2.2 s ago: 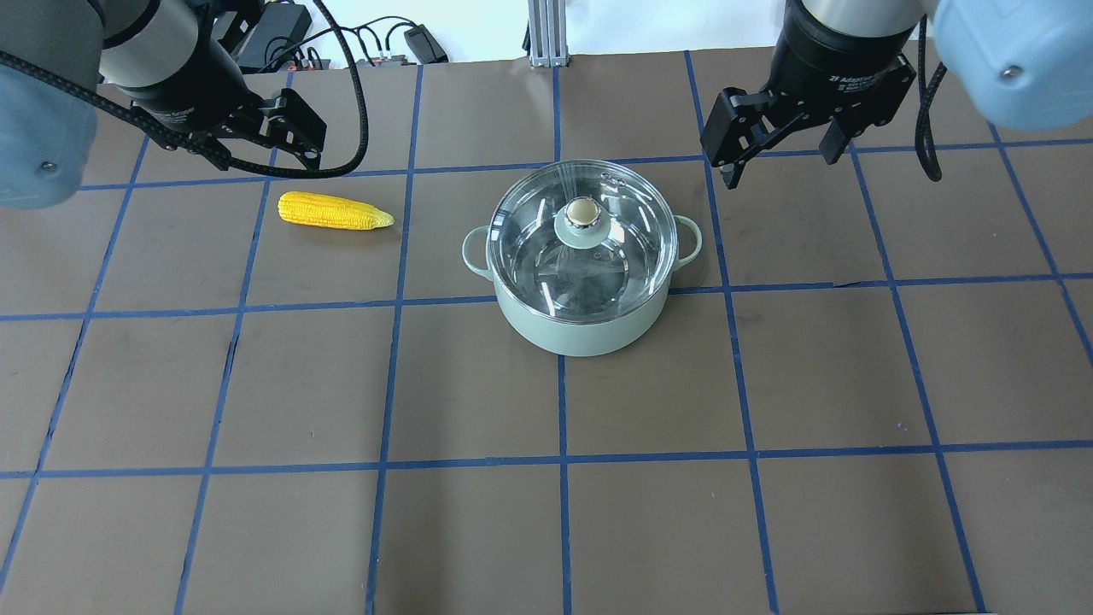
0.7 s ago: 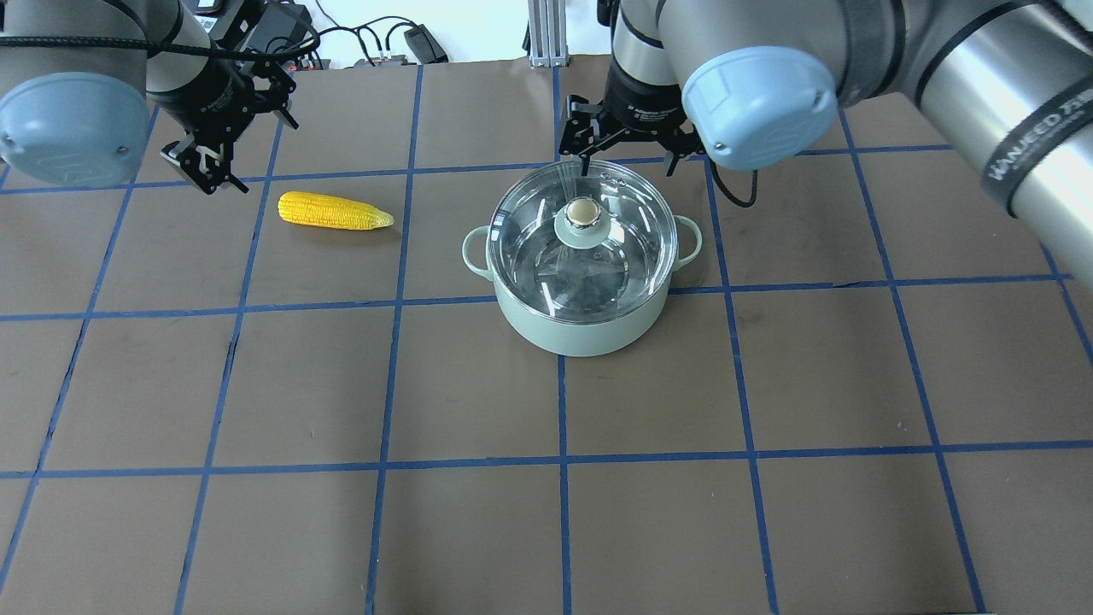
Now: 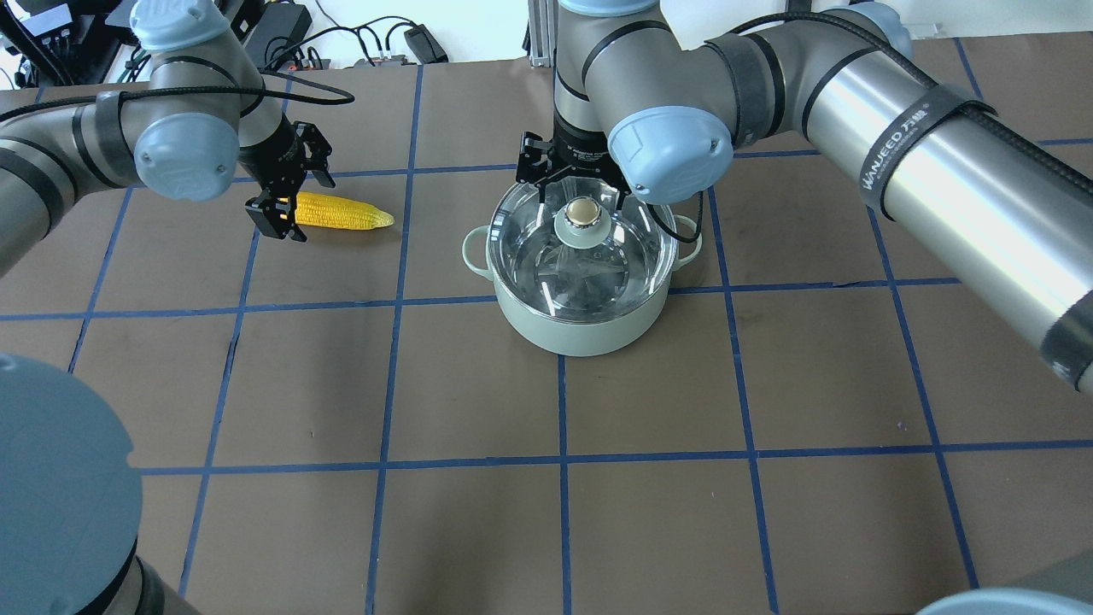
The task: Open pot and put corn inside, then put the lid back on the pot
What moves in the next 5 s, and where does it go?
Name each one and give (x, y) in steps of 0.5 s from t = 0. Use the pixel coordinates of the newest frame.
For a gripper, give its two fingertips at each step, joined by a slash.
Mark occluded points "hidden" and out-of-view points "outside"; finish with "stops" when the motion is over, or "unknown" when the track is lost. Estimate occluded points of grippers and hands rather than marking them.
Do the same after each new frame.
yellow corn cob: (335, 212) (335, 212) (335, 212) (333, 210) (325, 200) (355, 160) (460, 152) (561, 167) (602, 192) (603, 211) (595, 227)
glass pot lid with knob: (582, 239) (582, 239) (582, 236) (610, 217) (702, 187) (790, 184) (818, 183) (822, 181) (821, 183) (817, 185) (811, 185)
robot's left gripper: (303, 238)/(329, 188) (318, 233)/(338, 186) (313, 235)/(332, 187) (317, 237)/(335, 197) (314, 214)/(323, 191) (329, 171)/(336, 144) (447, 154)/(452, 131) (545, 171)/(551, 147) (579, 198)/(585, 175) (575, 229)/(582, 202) (566, 237)/(578, 189)
robot's right gripper: (548, 201)/(617, 207) (550, 213)/(616, 219) (562, 218)/(608, 221) (570, 188)/(608, 190) (682, 160)/(723, 158) (775, 157)/(816, 154) (806, 156)/(849, 152) stops

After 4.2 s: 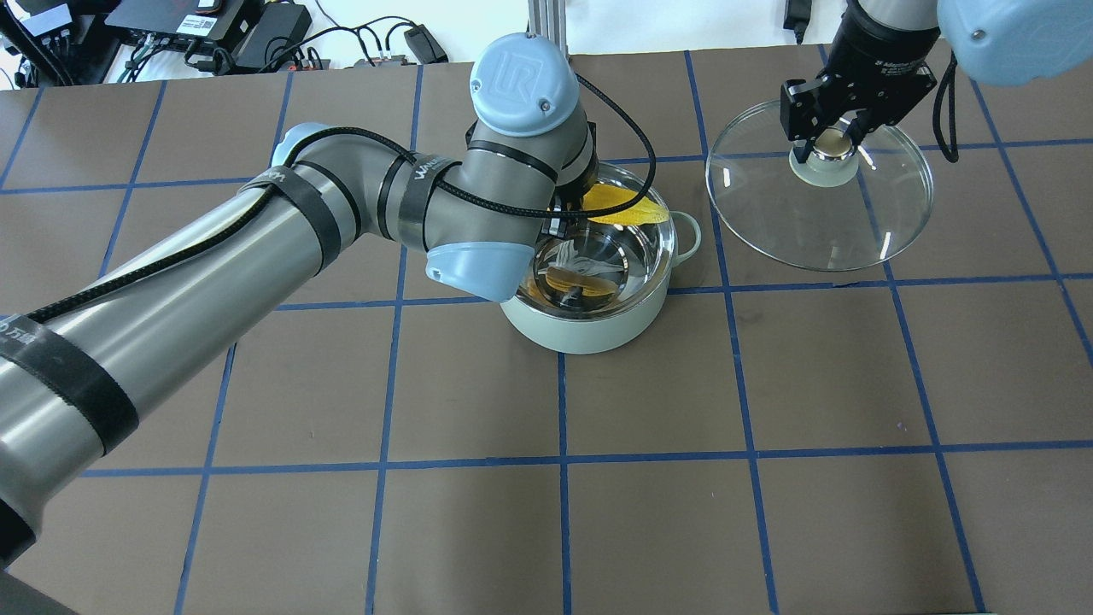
yellow corn cob: (606, 203) (599, 219) (592, 234) (586, 248) stops
glass pot lid with knob: (820, 184) (814, 185) (808, 186) (799, 186) (749, 186) (651, 189) (581, 207) (571, 225) (573, 230) stops
robot's left gripper: (577, 211)/(583, 188) (573, 235)/(581, 204) (564, 240)/(581, 176) (564, 222)/(597, 161) (443, 168)/(498, 121) (303, 146)/(373, 118) (205, 172)/(292, 156) (212, 189)/(301, 175) (251, 194)/(335, 180) stops
robot's right gripper: (803, 159)/(844, 153) (801, 160)/(843, 154) (800, 159)/(842, 154) (782, 159)/(824, 154) (736, 159)/(778, 156) (634, 162)/(675, 162) (562, 179)/(601, 182) (555, 195)/(592, 197) (557, 198)/(594, 200) (562, 207)/(598, 208) (562, 211)/(599, 212)

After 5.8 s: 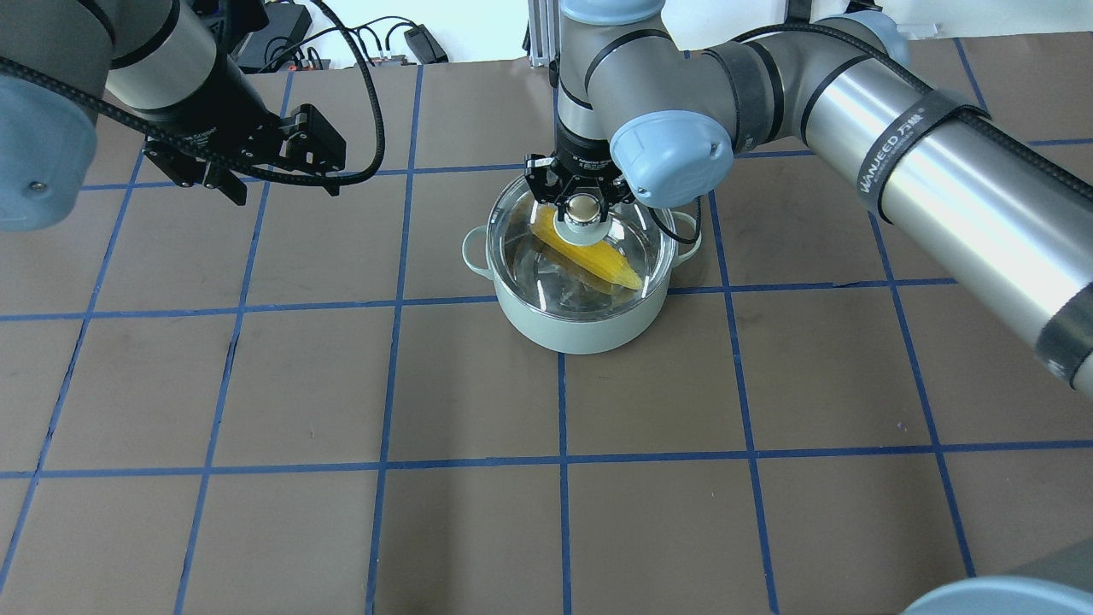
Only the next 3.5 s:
robot's left gripper: (250, 198)/(334, 189) (247, 199)/(332, 190) (249, 215)/(334, 205) stops
robot's right gripper: (565, 218)/(602, 219) (564, 217)/(602, 218) (553, 197)/(623, 199) (637, 157)/(715, 155) (747, 157)/(839, 142) (766, 179)/(862, 163) stops

